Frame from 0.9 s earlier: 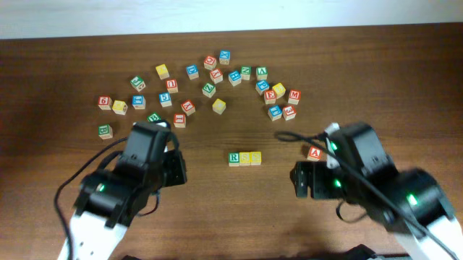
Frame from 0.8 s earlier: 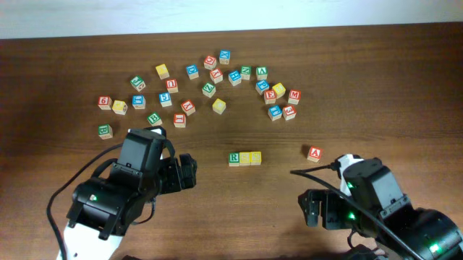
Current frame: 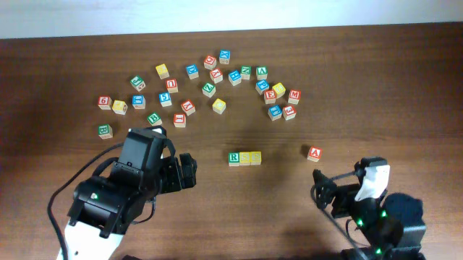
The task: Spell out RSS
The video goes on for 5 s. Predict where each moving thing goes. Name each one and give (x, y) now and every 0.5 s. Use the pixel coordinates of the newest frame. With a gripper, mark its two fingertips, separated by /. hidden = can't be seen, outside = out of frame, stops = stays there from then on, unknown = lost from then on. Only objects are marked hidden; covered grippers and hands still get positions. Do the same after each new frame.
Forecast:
robot's left gripper: (154, 171)/(193, 164) (154, 171)/(193, 164) (154, 171)/(193, 164) (154, 171)/(193, 164) (134, 166)/(175, 164) (130, 175)/(170, 184) (122, 165)/(160, 166) (113, 165)/(153, 164) stops
robot's right gripper: (312, 169)/(348, 164) (312, 161)/(349, 153) (324, 157)/(363, 153) stops

